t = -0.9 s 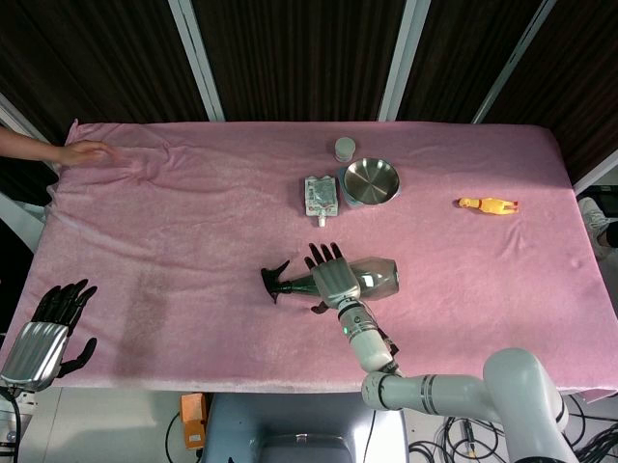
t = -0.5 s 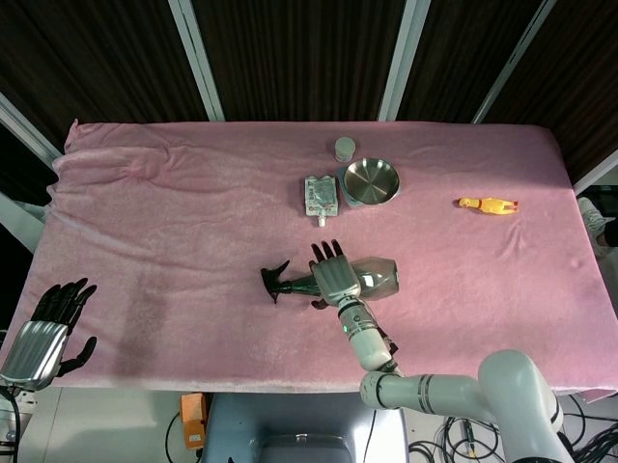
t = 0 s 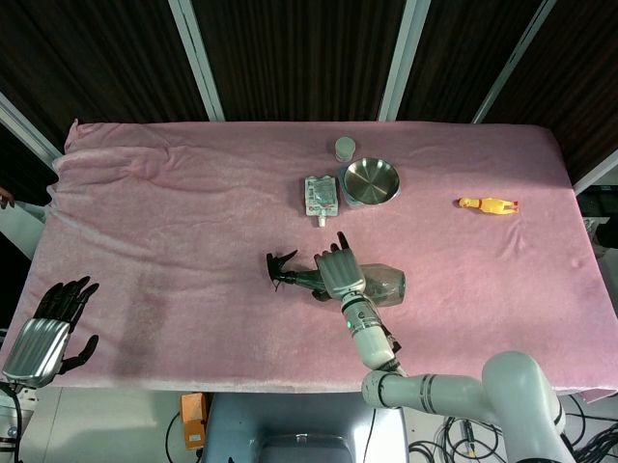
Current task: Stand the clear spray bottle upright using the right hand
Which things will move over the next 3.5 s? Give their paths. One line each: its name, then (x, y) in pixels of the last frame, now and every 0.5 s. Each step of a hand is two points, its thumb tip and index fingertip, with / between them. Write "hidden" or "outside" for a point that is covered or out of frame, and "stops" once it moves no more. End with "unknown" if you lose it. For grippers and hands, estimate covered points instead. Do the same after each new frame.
clear spray bottle: (347, 282) (350, 268) (359, 262) (369, 268) (371, 274) (377, 276) stops
left robot hand: (96, 336)/(98, 284) (97, 337)/(99, 285) (98, 338)/(101, 287) (100, 340)/(103, 287) (100, 339)/(104, 290) (99, 339)/(105, 294) (98, 340)/(101, 292) (98, 340)/(99, 288)
right robot hand: (314, 292)/(316, 258) (329, 268)/(339, 239) (347, 257)/(362, 231) (360, 267)/(374, 237) (358, 283)/(374, 237) (383, 301)/(401, 236) (452, 333)/(471, 265) (507, 365)/(528, 298)

